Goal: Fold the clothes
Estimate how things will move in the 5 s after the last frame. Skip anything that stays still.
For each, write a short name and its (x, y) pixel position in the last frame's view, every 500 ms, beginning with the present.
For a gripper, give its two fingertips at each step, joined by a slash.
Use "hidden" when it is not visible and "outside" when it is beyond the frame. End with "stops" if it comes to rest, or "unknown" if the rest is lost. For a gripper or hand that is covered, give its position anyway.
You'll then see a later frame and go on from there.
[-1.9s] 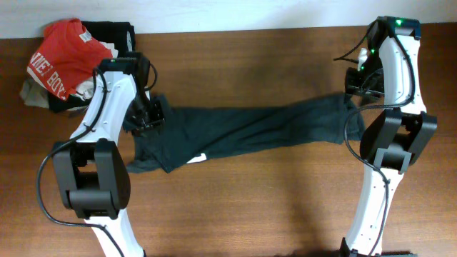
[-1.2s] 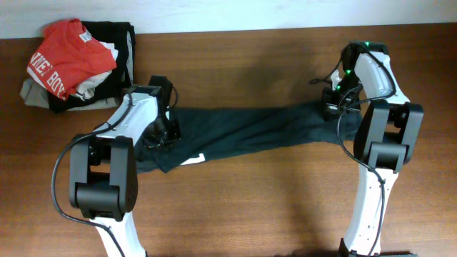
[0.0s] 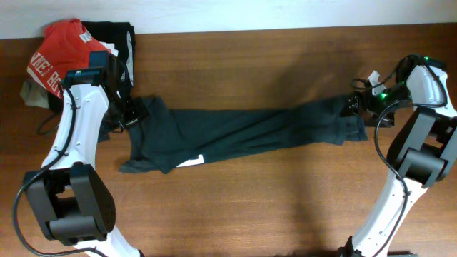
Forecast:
dark green T-shirt with white lettering: (237, 132) (231, 133) (229, 133) (222, 133) (222, 133) (214, 134) (214, 134) (214, 134) (214, 134) (213, 134) (209, 134)
robot's right gripper: (340, 115)/(363, 124) (331, 126)/(332, 127) (316, 112)/(316, 112) (271, 133)/(301, 128) (308, 116)/(335, 121) (288, 127)/(298, 129) (290, 121)/(314, 129) (259, 120)/(291, 114) (248, 133)/(279, 127) (260, 136)/(263, 135) (243, 128)/(244, 128)

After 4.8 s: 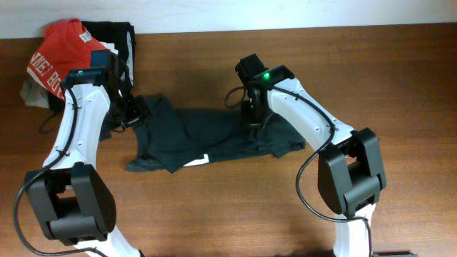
dark green T-shirt with white lettering: (212, 134) (204, 135) (196, 136) (209, 135) (222, 134) (224, 133) (230, 135) (180, 125) (182, 124) (197, 126) (199, 125)
robot's left gripper: (113, 135)/(146, 119) (113, 135)/(146, 119) (113, 135)/(146, 119) (113, 134)/(146, 119) (114, 134)/(146, 119) (152, 138)/(178, 126) (184, 137)/(188, 135) (127, 110)/(128, 109) (197, 118)/(198, 118) (194, 103)/(229, 104) (201, 107)/(228, 105)
robot's right gripper: (256, 122)/(257, 122) (225, 128)/(225, 128) (203, 140)/(228, 134) (275, 106)/(275, 106) (269, 126)/(283, 128) (303, 85)/(335, 90) (314, 87)/(347, 93) (314, 91)/(347, 97) (314, 92)/(347, 98) (313, 94)/(346, 100) (299, 94)/(332, 98)

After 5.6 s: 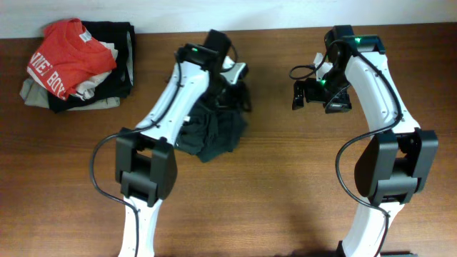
dark green T-shirt with white lettering: (205, 122) (205, 122) (205, 122) (205, 122) (207, 122) (210, 121) (210, 121) (210, 121) (210, 121) (212, 122) (222, 126)
robot's left gripper: (238, 108)/(253, 109) (166, 100)/(198, 96) (187, 110)/(209, 106) (214, 110)/(216, 110) (172, 113)/(194, 105) (179, 107)/(197, 102) (196, 108)/(216, 106) (181, 106)/(201, 103) (197, 108)/(216, 106) (207, 105)/(210, 105) (228, 113)/(251, 116)

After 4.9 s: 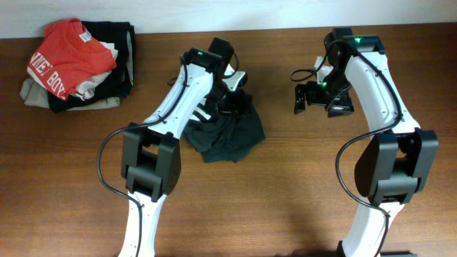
dark green T-shirt with white lettering: (222, 126) (222, 126) (222, 127) (223, 132) (224, 136) (224, 140) (223, 140) (223, 140) (223, 140) (223, 140) (233, 145)
robot's left gripper: (229, 114)/(252, 116) (200, 86)/(230, 87) (222, 105)/(237, 106) (226, 112)/(233, 112) (237, 142)/(248, 143) (245, 142)/(259, 145) (231, 130)/(248, 132) (265, 133)/(281, 138) (225, 84)/(251, 90) (183, 107)/(205, 107) (213, 123)/(230, 123)
robot's right gripper: (296, 112)/(328, 115) (296, 112)/(328, 115) (296, 113)/(328, 116) (296, 113)/(328, 116) (296, 112)/(328, 115) (327, 105)/(359, 114) (334, 106)/(365, 118) stops

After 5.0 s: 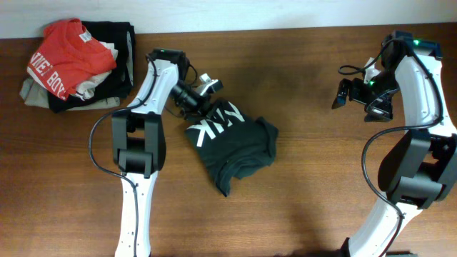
dark green T-shirt with white lettering: (233, 145) (206, 111) (179, 77) (114, 46) (76, 32) (78, 43) (76, 44) stops
robot's left gripper: (213, 123)/(230, 123) (223, 121)/(223, 121) (161, 63)/(162, 63) (99, 30)/(99, 30) (49, 21)/(49, 21) (29, 53)/(60, 39) (32, 14)/(32, 14) (69, 49)/(75, 45) (13, 15)/outside (36, 44)/(70, 24) (36, 44)/(70, 25)
robot's right gripper: (333, 107)/(364, 119) (333, 108)/(364, 120) (333, 110)/(364, 122) (333, 111)/(364, 123) (333, 112)/(364, 124) (332, 117)/(364, 130) (332, 116)/(363, 128) (331, 114)/(362, 128) (367, 105)/(409, 119) (373, 176)/(422, 189) (359, 183)/(409, 181)

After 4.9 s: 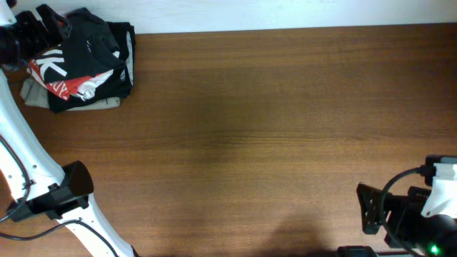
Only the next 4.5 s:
robot's left gripper: (36, 44)/(70, 25) (36, 45)/(70, 25) (36, 45)/(70, 25) (36, 45)/(70, 25) (36, 45)/(70, 25) (36, 45)/(70, 25) (72, 116)/(109, 98) (100, 142)/(144, 142) (101, 154)/(144, 154) (113, 163)/(152, 162)
robot's right gripper: (358, 185)/(408, 187) (335, 165)/(377, 161) (318, 149)/(356, 143) (320, 150)/(357, 143) (311, 157)/(346, 153) stops

